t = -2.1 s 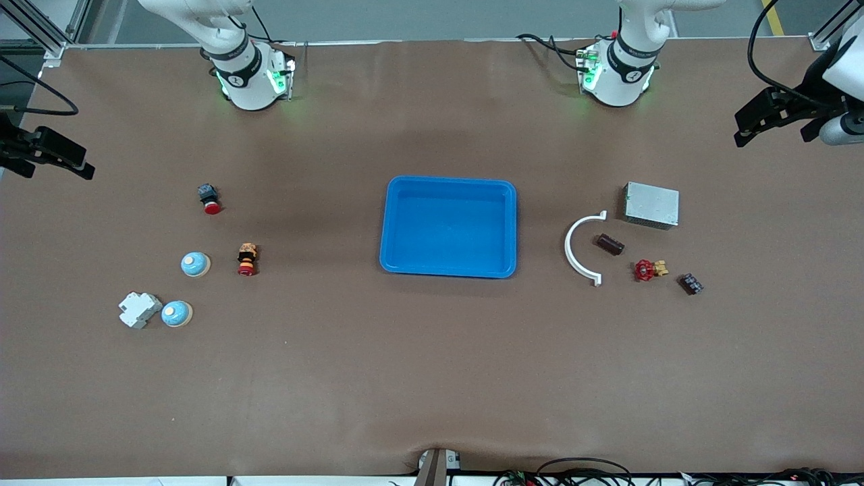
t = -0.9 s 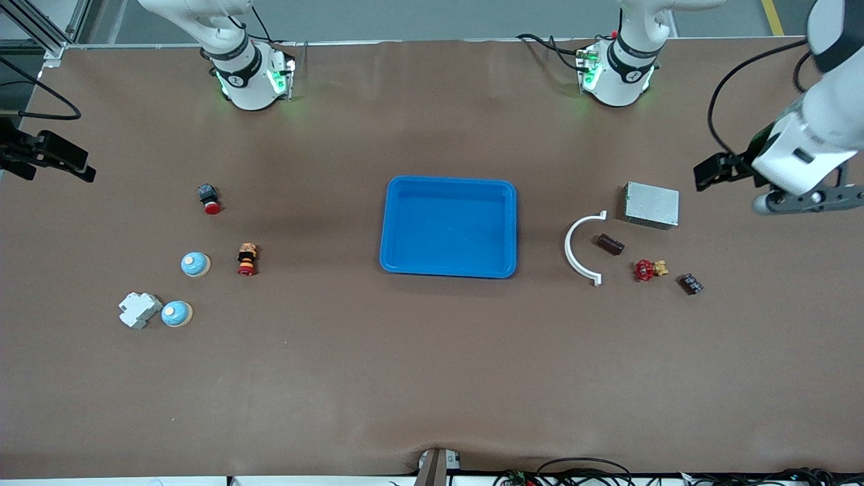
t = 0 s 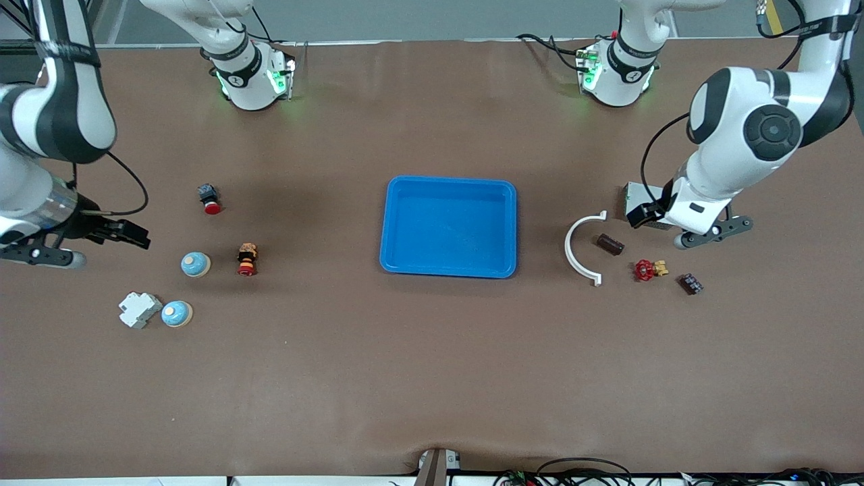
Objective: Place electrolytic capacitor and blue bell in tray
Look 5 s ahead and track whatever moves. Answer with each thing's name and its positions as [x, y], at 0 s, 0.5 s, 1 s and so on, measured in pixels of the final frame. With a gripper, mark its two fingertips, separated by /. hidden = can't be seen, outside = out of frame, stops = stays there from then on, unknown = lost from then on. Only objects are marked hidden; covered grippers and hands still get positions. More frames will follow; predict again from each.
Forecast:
blue bell: [196, 265] [196, 265] [196, 265] [196, 265] [196, 265] [198, 266] [209, 265] [233, 261] [273, 245] [312, 230] [357, 216]
dark brown electrolytic capacitor: [610, 244] [610, 244] [610, 244] [610, 244] [611, 245] [613, 245] [597, 238] [551, 225] [510, 215] [493, 213] [491, 214]
robot's left gripper: [635, 225]/[674, 213] [616, 237]/[649, 222] [605, 246]/[632, 228] [602, 252]/[623, 235] [608, 250]/[618, 242] [614, 256]/[621, 249] [599, 244]/[608, 238] [550, 233]/[558, 225] [506, 217]/[513, 209] [495, 214]/[503, 207] [487, 217]/[499, 205]
robot's right gripper: [106, 241]/[147, 245] [140, 252]/[176, 257] [160, 255]/[193, 260] [176, 260]/[208, 266] [184, 264]/[216, 270] [189, 265]/[212, 270] [195, 267]/[217, 271] [223, 258]/[246, 263] [261, 240]/[284, 250] [297, 227]/[319, 240] [347, 206]/[368, 221]

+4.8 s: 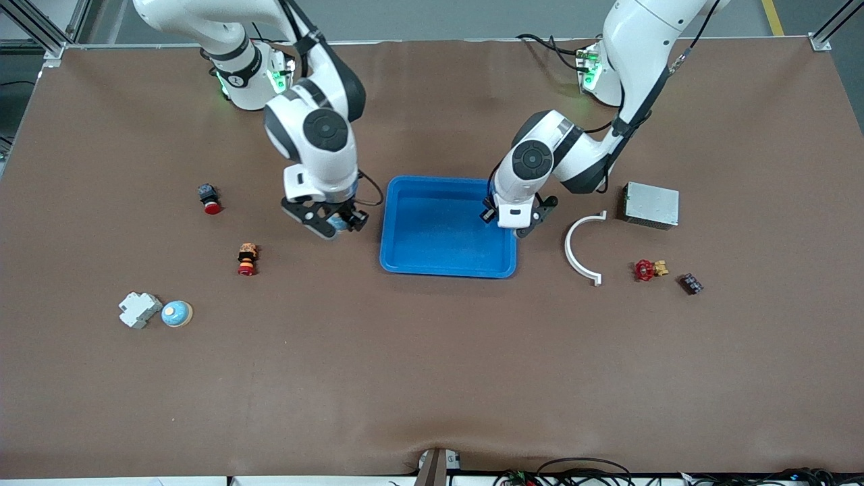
blue bell: [339, 220] [380, 211] [408, 212] [420, 208] stops
black electrolytic capacitor: [690, 283] [690, 283] [690, 283] [690, 283] hidden [690, 283] [690, 284] [689, 286] [690, 287] [686, 287] [658, 288]
robot's left gripper: [492, 214]/[499, 206] [485, 230]/[505, 208] [533, 257]/[559, 229] [591, 263]/[625, 239] [654, 268]/[690, 246] [689, 283]/[723, 266] [686, 297]/[713, 282] [681, 299]/[700, 289] [690, 298]/[701, 293] [688, 296]/[700, 290] [655, 300]/[666, 292]
robot's right gripper: [328, 214]/[350, 228] [367, 203]/[386, 219] [391, 209]/[408, 224] [400, 199]/[418, 215] [411, 194]/[427, 211] [411, 195]/[427, 211] [412, 197]/[427, 214] [413, 197]/[428, 214] [415, 198]/[430, 215] [415, 197]/[431, 214] [415, 190]/[437, 213]

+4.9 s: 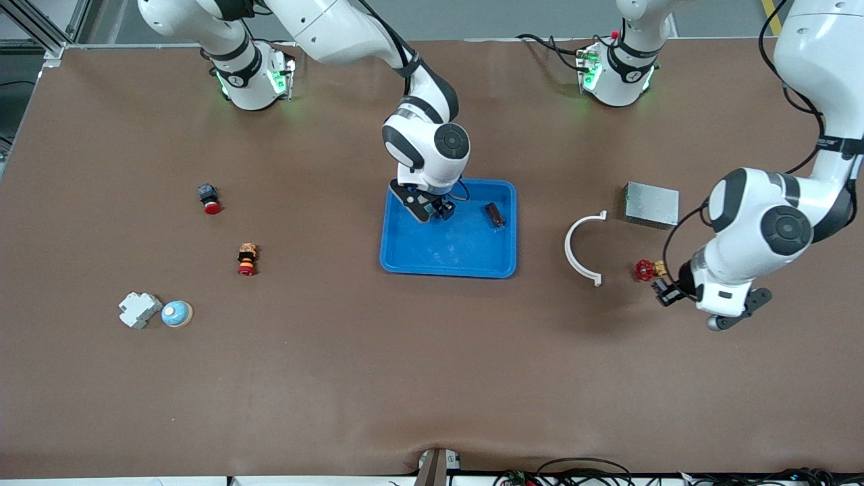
black electrolytic capacitor: [663, 289] [634, 286] [600, 279] [565, 271] [536, 264] [509, 257] [485, 250] [489, 249] stops
robot's left gripper: [664, 301]/[675, 293] [634, 297]/[644, 287] [605, 291]/[614, 280] [567, 279]/[574, 268] [530, 264]/[536, 252] [491, 255]/[497, 243] [488, 254]/[493, 243] [484, 269]/[499, 241] [521, 282]/[544, 251] [568, 294]/[598, 264] [607, 298]/[644, 273]
robot's right gripper: [415, 190]/[437, 213] [415, 190]/[437, 214] [415, 192]/[437, 216] [415, 191]/[437, 216] [388, 186]/[415, 207] [311, 229]/[346, 245] [215, 284]/[256, 295] [151, 309]/[193, 314] [143, 315]/[181, 320] [145, 316]/[181, 320] [154, 313]/[189, 317]

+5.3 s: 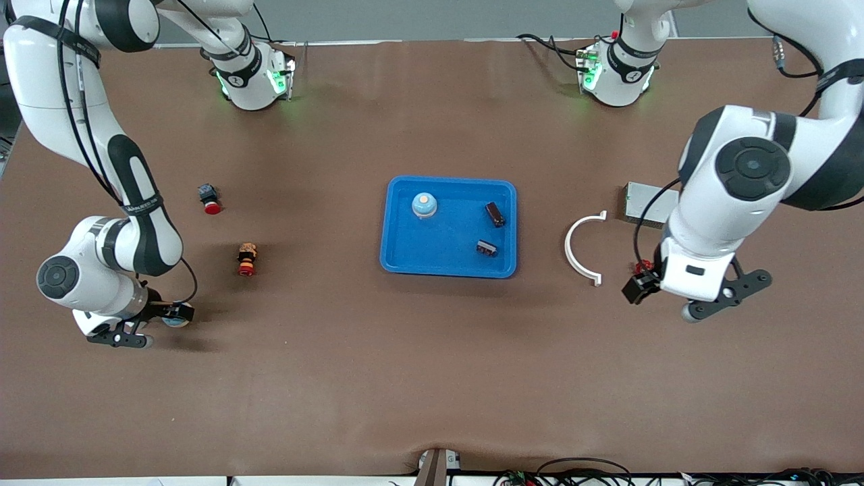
blue bell: [177, 313] [179, 313] [204, 307] [266, 292] [349, 265] [379, 252] [409, 238] [413, 242] stops
robot's left gripper: [637, 299]/[679, 278] [682, 292]/[730, 274] [698, 273]/[749, 259] [709, 252]/[765, 239] [724, 234]/[784, 224] [728, 189]/[788, 182] [732, 167]/[790, 162] stops
robot's right gripper: [156, 313]/[189, 317] [165, 313]/[188, 316] [186, 307]/[210, 313] [249, 293]/[272, 303] [345, 252]/[366, 267] [388, 223]/[407, 239] [405, 224]/[422, 240] [407, 232]/[423, 248] [408, 234]/[424, 249] stops

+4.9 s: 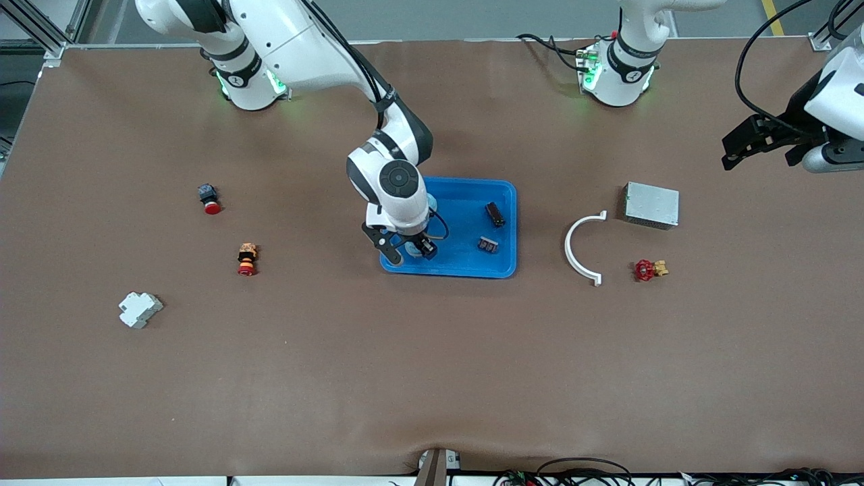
robot's right gripper: [408, 234]/[425, 253] [407, 229]/[429, 253] [408, 231]/[430, 255] [375, 227]/[404, 250] [266, 253]/[305, 270] [184, 276]/[228, 285] [90, 275]/[139, 278] [44, 225]/[98, 228] [30, 199]/[86, 200] [34, 182]/[90, 179] [35, 182]/[92, 179]

